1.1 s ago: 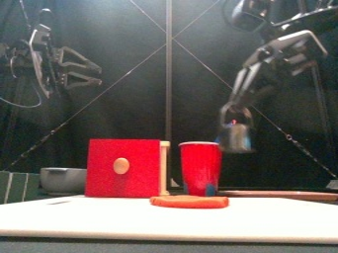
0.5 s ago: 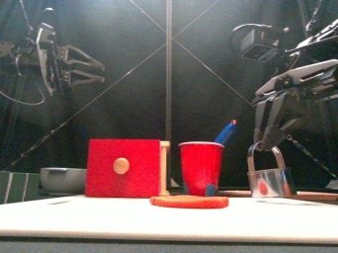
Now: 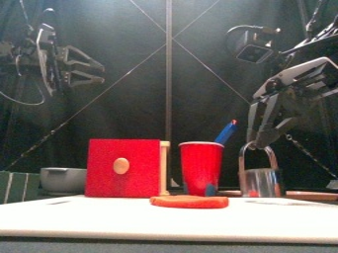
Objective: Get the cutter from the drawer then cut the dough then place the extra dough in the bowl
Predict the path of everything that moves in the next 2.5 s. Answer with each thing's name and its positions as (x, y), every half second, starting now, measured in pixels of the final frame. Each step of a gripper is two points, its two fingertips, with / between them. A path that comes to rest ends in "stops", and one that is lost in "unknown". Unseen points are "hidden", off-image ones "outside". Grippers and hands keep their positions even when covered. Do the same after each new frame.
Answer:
robot's left gripper: (99, 82)/(99, 65) (105, 89)/(107, 74) (133, 119)/(138, 117) (145, 152)/(149, 152) (141, 156)/(144, 157) (141, 156)/(144, 157)
robot's right gripper: (260, 132)/(245, 136) (244, 115)/(226, 122) (182, 109)/(181, 110) (143, 133)/(143, 133) (113, 157)/(113, 157) (113, 152)/(113, 151)

